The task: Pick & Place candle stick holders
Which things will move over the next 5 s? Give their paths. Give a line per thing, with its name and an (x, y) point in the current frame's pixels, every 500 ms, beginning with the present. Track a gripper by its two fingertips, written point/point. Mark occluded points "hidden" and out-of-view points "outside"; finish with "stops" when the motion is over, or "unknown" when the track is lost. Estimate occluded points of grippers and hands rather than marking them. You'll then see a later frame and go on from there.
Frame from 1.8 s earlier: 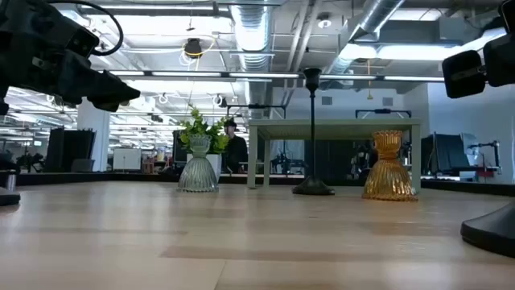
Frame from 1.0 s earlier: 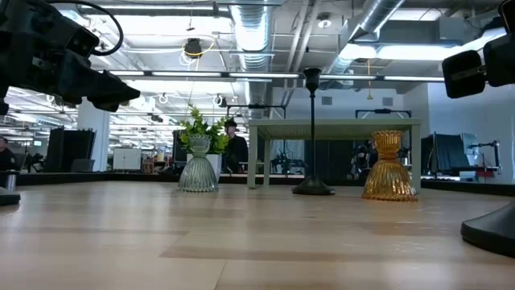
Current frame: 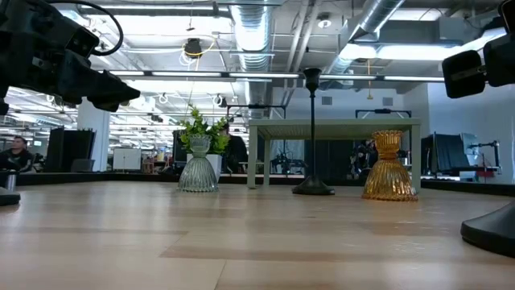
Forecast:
robot's left gripper: (137, 96)/(122, 89) (137, 96)/(122, 89) (137, 96)/(122, 89) (137, 96)/(122, 89) (137, 96)/(122, 89) (137, 96)/(122, 89) (136, 98)/(124, 84) (137, 94)/(126, 79) stops
robot's right gripper: (491, 57)/(491, 57) (491, 57)/(491, 57) (491, 57)/(491, 57) (491, 57)/(491, 57) (490, 57)/(490, 57) (489, 54)/(489, 54) (488, 46)/(488, 46) outside stops

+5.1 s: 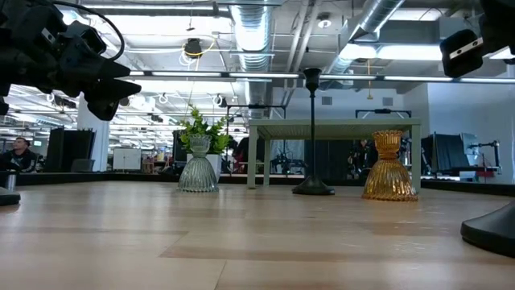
black metal candlestick holder: (494, 230) (494, 230) (494, 230) (494, 230) (494, 230) (494, 230) (494, 230) (494, 230) (494, 213) (495, 185) (495, 157)
robot's left gripper: (138, 90)/(127, 75) (139, 86)/(128, 71) (141, 76)/(130, 60) stops
robot's right gripper: outside (481, 1)/(481, 1) (456, 16)/(456, 16) (430, 44)/(430, 44) (463, 28)/(463, 28) (482, 24)/(482, 24) (501, 56)/(501, 56) outside/(509, 84) outside/(489, 102) outside/(483, 76) (470, 34)/(465, 38)

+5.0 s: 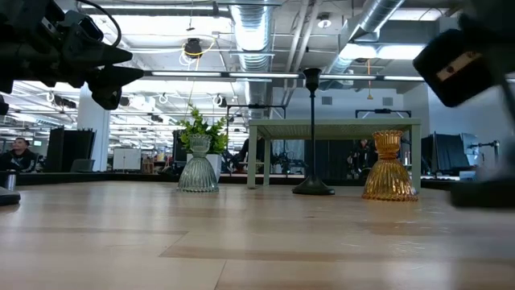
black metal candlestick holder: (495, 157) (435, 53) (390, 52) (365, 45) (364, 61) (363, 77) (361, 85) stops
robot's right gripper: (470, 34)/(465, 38) outside (380, 24)/(380, 24) (361, 30)/(361, 30) (365, 60)/(365, 60) (359, 89)/(359, 89) (355, 99)/(355, 99) (358, 96)/(360, 97) (379, 76)/(385, 81) (412, 39)/(412, 48) (416, 53)/(414, 64)

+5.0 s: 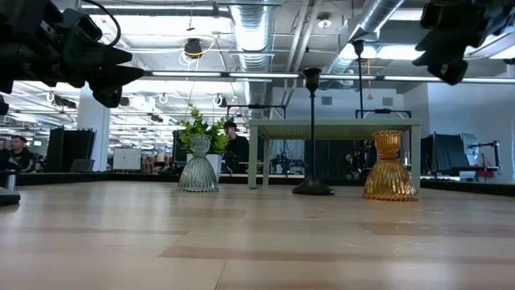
robot's right gripper: (416, 53)/(414, 64) (394, 61)/(390, 71) (394, 66)/(390, 77) (418, 99)/(414, 109) (415, 123)/(413, 132) (395, 124)/(401, 143) (386, 130)/(398, 151) (424, 123)/(428, 150) (436, 113)/(432, 129) (430, 103)/(430, 111) (424, 149)/(429, 145)

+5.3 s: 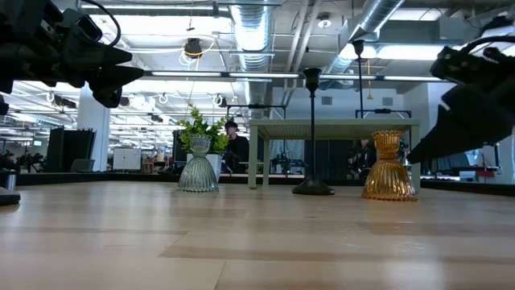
amber glass candle holder: (389, 167) (384, 167) (381, 167) (381, 167) (380, 155) (380, 105) (379, 75) (377, 70) (376, 86) (374, 92) (372, 97)
robot's right gripper: (408, 159)/(418, 156) (386, 166)/(398, 169) (365, 155)/(383, 158) (356, 154)/(370, 157) (363, 152)/(369, 154) (357, 83)/(362, 91) (365, 45)/(370, 51) (364, 61)/(370, 65) (362, 78)/(368, 80) (360, 85)/(366, 87) (356, 101)/(363, 103)

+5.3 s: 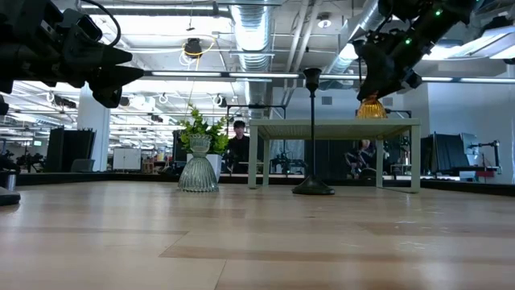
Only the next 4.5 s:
robot's left gripper: (142, 74)/(130, 60) (142, 74)/(130, 60) (142, 75)/(130, 60) (142, 74)/(130, 60) (143, 87)/(131, 73) (156, 74)/(145, 59) (198, 76)/(189, 65) (223, 76)/(216, 66) (242, 75)/(238, 67) (281, 100)/(285, 96)
robot's right gripper: (358, 99)/(366, 101) (361, 83)/(373, 88) (372, 17)/(377, 34) (419, 13)/(414, 32) (406, 38)/(405, 44) (394, 86)/(394, 86) (401, 51)/(401, 51) (404, 26)/(404, 26) (425, 40)/(425, 40) (427, 42)/(427, 42)

